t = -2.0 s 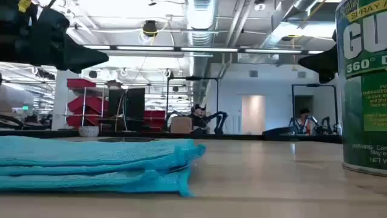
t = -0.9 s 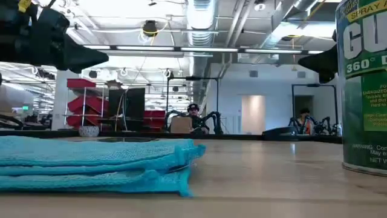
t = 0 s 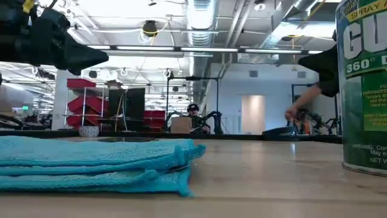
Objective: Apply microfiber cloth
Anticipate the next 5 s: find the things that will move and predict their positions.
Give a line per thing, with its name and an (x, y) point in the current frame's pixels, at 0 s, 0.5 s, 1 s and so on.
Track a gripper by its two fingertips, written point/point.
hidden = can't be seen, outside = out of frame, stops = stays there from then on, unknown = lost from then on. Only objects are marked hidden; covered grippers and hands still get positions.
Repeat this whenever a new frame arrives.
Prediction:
black tablet: (127, 140) (127, 140) (127, 140) (127, 140) (127, 140) (127, 140) (127, 140) (127, 140) (127, 140) (144, 140) (184, 142)
left gripper: (108, 59)/(107, 56) (108, 56)/(107, 53) (109, 58)/(108, 54) (109, 58)/(108, 55) (109, 58)/(108, 55) (109, 58)/(108, 55) (109, 58)/(108, 55) (109, 58)/(108, 55) (109, 59)/(108, 56) (109, 60)/(108, 57) (111, 72)/(109, 69)
right gripper: (298, 62)/(299, 60) (299, 48)/(300, 45) (270, 57)/(272, 54) (206, 84)/(206, 82) (142, 111)/(141, 109) (135, 124)/(134, 122) (127, 119)/(126, 117) (142, 138)/(140, 136) (151, 139)/(149, 137) (166, 138)/(164, 137) (205, 139)/(204, 137)

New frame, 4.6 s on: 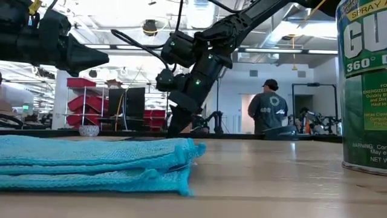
black tablet: (147, 140) (193, 142) (221, 143) (222, 143) (222, 143) (222, 143) (222, 143) (222, 143) (221, 143) (218, 143) (204, 143)
left gripper: (109, 60)/(108, 57) (111, 75)/(110, 72) (116, 88)/(114, 87) (123, 98)/(120, 103) (140, 111)/(133, 120) (172, 128)/(162, 136) (191, 124)/(184, 136) (191, 122)/(184, 136) (190, 124)/(183, 136) stops
right gripper: (169, 138)/(167, 137) (214, 139)/(213, 137) (244, 130)/(242, 129) (256, 126)/(254, 124) (269, 141)/(267, 139) (272, 145)/(270, 143) (259, 144)/(258, 142) (259, 145)/(257, 143) (262, 145)/(260, 144) (254, 145)/(252, 144) (242, 146)/(240, 144)

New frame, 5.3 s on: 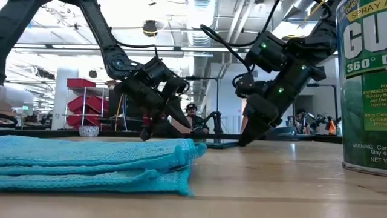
black tablet: (202, 143) (202, 143) (196, 142) (193, 136) (195, 130) (198, 124) (201, 117) (202, 115) (203, 115) (211, 100) (217, 83)
left gripper: (190, 127)/(182, 137) (190, 132)/(180, 139) (193, 132)/(181, 140) (196, 132)/(183, 140) (200, 127)/(187, 135) (203, 120)/(191, 128) (207, 113)/(194, 121) (208, 110)/(196, 119) (209, 110)/(197, 119) (217, 95)/(206, 103) (222, 79)/(212, 85)
right gripper: (241, 146)/(239, 144) (241, 146)/(239, 144) (235, 146)/(234, 144) (223, 146)/(221, 144) (221, 142)/(219, 140) (228, 135)/(226, 133) (235, 129)/(234, 127) (237, 126)/(235, 123) (236, 121)/(234, 119) (239, 99)/(237, 97) outside

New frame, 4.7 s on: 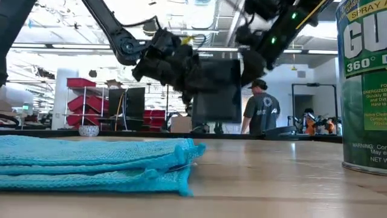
black tablet: (216, 91) (217, 78) (218, 65) (219, 54) (225, 49) (239, 56) (240, 56) (242, 68) (245, 76) (249, 70) (248, 70)
left gripper: (222, 85)/(212, 92) (221, 75)/(213, 80) (221, 64)/(214, 68) (222, 56)/(216, 58) (230, 53)/(224, 54) (241, 58)/(236, 60) (242, 57)/(236, 59) (245, 68)/(239, 69) (249, 76)/(243, 77) (253, 71)/(247, 72) (252, 71)/(246, 73)

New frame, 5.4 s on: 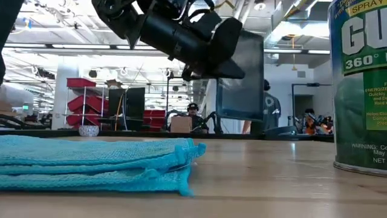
black tablet: (241, 74) (239, 75) (237, 77) (234, 74) (230, 69) (227, 65) (227, 63) (227, 62) (228, 62) (227, 60) (223, 58)
left gripper: (244, 76)/(239, 77) (242, 77)/(237, 78) (240, 78)/(235, 79) (238, 75)/(232, 76) (235, 70)/(230, 71) (232, 65)/(227, 66) (232, 64)/(227, 65) (233, 63)/(227, 64) (233, 62)/(228, 63) (232, 61)/(227, 62) (228, 60)/(223, 61)

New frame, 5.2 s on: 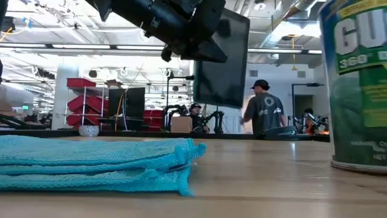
black tablet: (222, 57) (204, 45) (141, 40) (120, 45) (121, 51) (122, 53) (122, 54) (121, 54) (121, 54) hidden (121, 55)
blue microfiber cloth: (97, 164) (97, 164) (97, 164) (97, 164) (97, 164) (97, 164) (97, 164) (96, 164) (88, 159) (63, 153) (38, 159)
left gripper: (227, 59)/(221, 61) (206, 47)/(202, 48) (144, 39)/(141, 41) (124, 47)/(122, 48) (125, 54)/(123, 55) stops
right gripper: outside outside outside (190, 69)/(193, 67) (177, 113)/(181, 111) (160, 106)/(164, 103) (145, 108)/(150, 104) (137, 141)/(145, 136) (112, 155)/(125, 149) (61, 146)/(80, 143) (3, 136)/(21, 139)

